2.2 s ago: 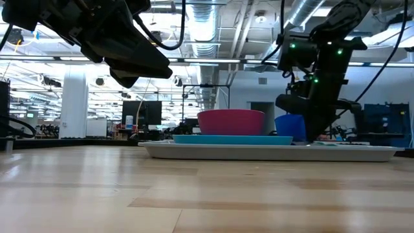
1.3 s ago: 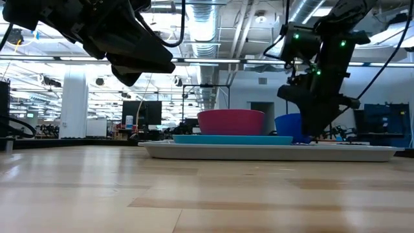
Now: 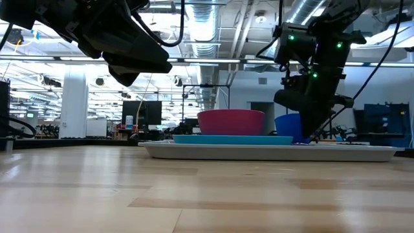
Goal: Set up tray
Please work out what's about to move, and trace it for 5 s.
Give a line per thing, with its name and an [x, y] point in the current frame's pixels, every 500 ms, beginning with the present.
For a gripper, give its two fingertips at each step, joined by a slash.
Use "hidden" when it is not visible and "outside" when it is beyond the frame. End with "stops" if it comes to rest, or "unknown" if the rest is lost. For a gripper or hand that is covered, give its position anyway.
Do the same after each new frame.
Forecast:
robot's left gripper: [172, 68]/[169, 61] [172, 68]/[169, 61] [172, 68]/[169, 61] [171, 62]/[169, 55] [125, 16]/[124, 13] outside [100, 20]/[96, 15] [102, 31]/[100, 28] [102, 38]/[97, 35] [105, 55]/[100, 54] [101, 29]/[96, 26]
robot's right gripper: [304, 137]/[304, 137] [303, 139]/[303, 139] [309, 146]/[309, 146] [296, 135]/[296, 135] [303, 63]/[303, 63] [313, 39]/[313, 39] [314, 63]/[314, 63] [318, 56]/[318, 56] [321, 72]/[321, 72] stops

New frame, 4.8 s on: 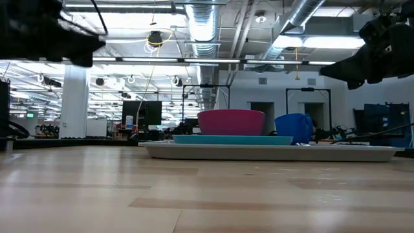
robot's left gripper: [103, 48]/[98, 46] [89, 16]/[81, 11] [88, 21]/[80, 16] [96, 48]/[89, 45] stops

